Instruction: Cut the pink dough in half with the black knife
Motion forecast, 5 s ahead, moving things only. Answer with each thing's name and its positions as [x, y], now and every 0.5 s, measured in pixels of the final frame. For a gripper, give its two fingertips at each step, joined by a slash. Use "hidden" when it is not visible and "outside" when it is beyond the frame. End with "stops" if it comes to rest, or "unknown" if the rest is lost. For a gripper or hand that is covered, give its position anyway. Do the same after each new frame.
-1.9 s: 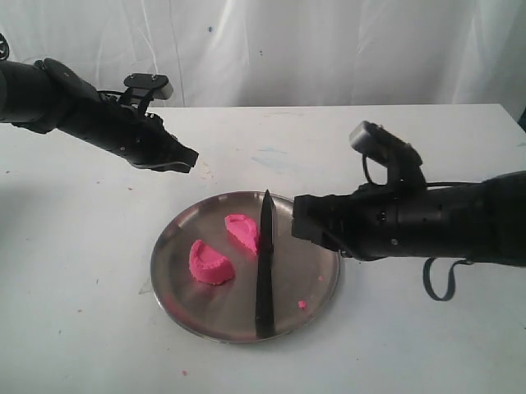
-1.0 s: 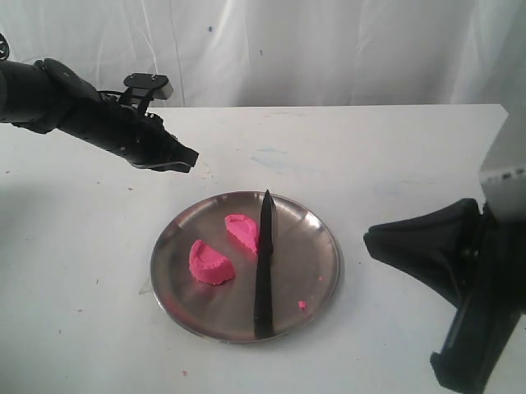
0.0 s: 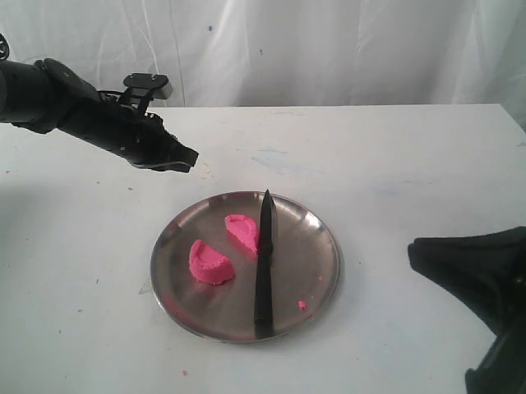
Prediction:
robot's left gripper: [190, 165]/[192, 165] [190, 165]/[192, 165] [190, 165]/[192, 165] [190, 165]/[192, 165] [189, 165]/[192, 165] [189, 165]/[192, 165] [188, 161]/[190, 162] [188, 67]/[191, 68] [86, 175]/[89, 177] [43, 231]/[47, 234] [8, 261]/[11, 264]
robot's right gripper: [412, 258]/[412, 258] [498, 253]/[498, 253] outside outside outside stops

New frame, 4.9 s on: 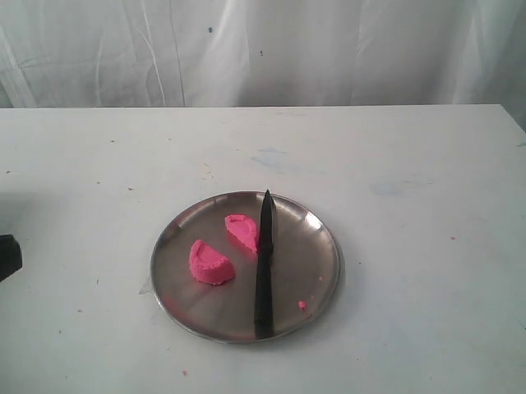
robot's left gripper: [19, 249]/[22, 252] outside outside outside outside outside outside outside outside outside outside

